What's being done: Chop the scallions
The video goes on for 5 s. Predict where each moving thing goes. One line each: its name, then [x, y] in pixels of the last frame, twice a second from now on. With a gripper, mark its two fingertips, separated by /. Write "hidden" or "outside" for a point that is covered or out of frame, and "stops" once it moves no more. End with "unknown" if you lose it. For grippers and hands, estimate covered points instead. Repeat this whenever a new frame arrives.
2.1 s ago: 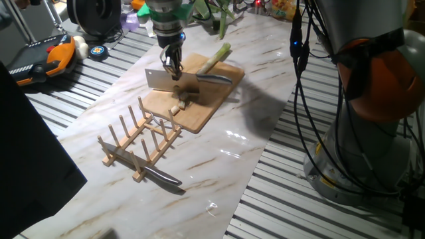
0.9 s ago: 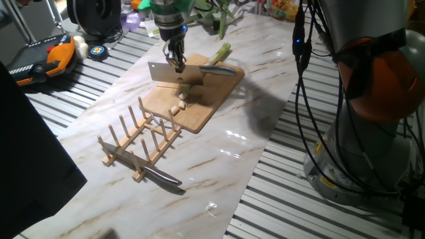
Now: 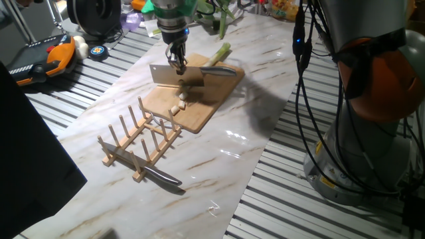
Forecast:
gripper: [182, 73]/[182, 72] [182, 73]/[182, 73] [183, 74]/[183, 74] [181, 75]/[182, 75] [182, 76]/[183, 76] [184, 76]/[184, 76] [183, 77]/[184, 77] [186, 77]/[187, 77] [186, 80]/[186, 79] [186, 81]/[186, 81] [184, 75]/[184, 75]

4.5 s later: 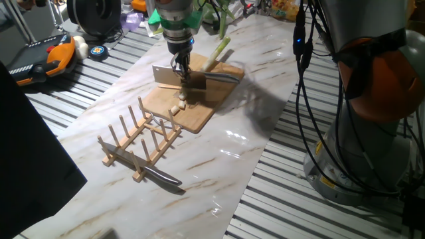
gripper: [186, 81]/[186, 81] [184, 75]/[184, 75] [184, 79]/[184, 78] [184, 82]/[184, 82] [188, 83]/[188, 83] [188, 82]/[189, 81] [187, 82]/[187, 81] [186, 82]/[186, 80] [184, 77]/[185, 75] [182, 73]/[182, 72] [179, 74]/[179, 73]

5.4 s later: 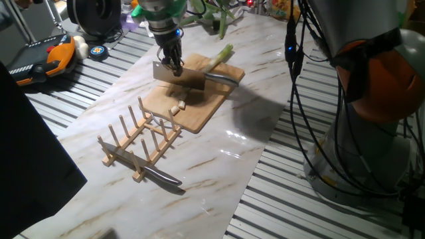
steel cleaver: [189, 76] [189, 76] [190, 75] [190, 76] [192, 76] [193, 77] [192, 77] [192, 78] [196, 77] stops
gripper: [179, 75]/[179, 74] [179, 74]/[180, 74] [180, 73]/[181, 72] [178, 76]/[179, 75] [181, 77]/[181, 76] [185, 77]/[186, 77] [183, 79]/[183, 78] [181, 79]/[181, 79] [186, 81]/[187, 80] stops

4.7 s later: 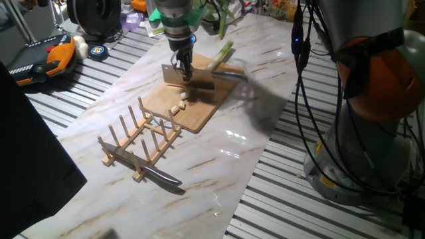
steel cleaver: [199, 76] [197, 77] [196, 78] [199, 76] [202, 78] [201, 78] [202, 77] [203, 76] [206, 76] stops
gripper: [188, 79]/[188, 79] [187, 81]/[188, 81] [186, 82]/[186, 82] [189, 82]/[190, 82] [192, 82]/[192, 81] [191, 83]/[191, 82] [190, 83]/[191, 81] [192, 81]/[193, 79] [198, 80]/[199, 79] [198, 81]/[199, 78] [200, 79]/[202, 77]

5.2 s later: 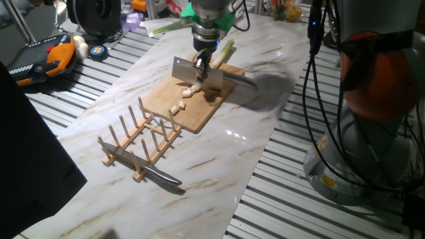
steel cleaver: [207, 76] [207, 76] [207, 76] [203, 73] [199, 62] [197, 65] [197, 66] [196, 66] stops
gripper: [202, 79]/[204, 77] [206, 81]/[207, 79] [207, 81]/[207, 80] [203, 79]/[203, 78] [198, 68]/[198, 68] [196, 70]/[197, 70] [197, 71]/[197, 71] [196, 72]/[197, 72] stops

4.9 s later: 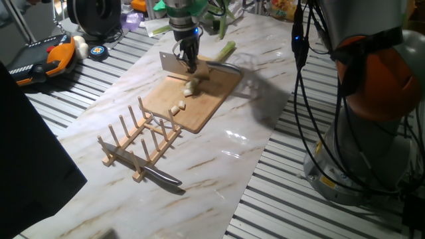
steel cleaver: [193, 66] [194, 69] [196, 70] [202, 72] [198, 72] [200, 72] [202, 72] [203, 72] [202, 71] stops
gripper: [193, 71]/[194, 71] [193, 76]/[194, 75] [198, 78]/[198, 78] [202, 80]/[203, 79] [199, 81]/[199, 81] [198, 81]/[198, 80] [203, 81]/[204, 81] [203, 82]/[203, 82] [198, 80]/[199, 78] [193, 77]/[196, 73] [192, 70]/[193, 69]

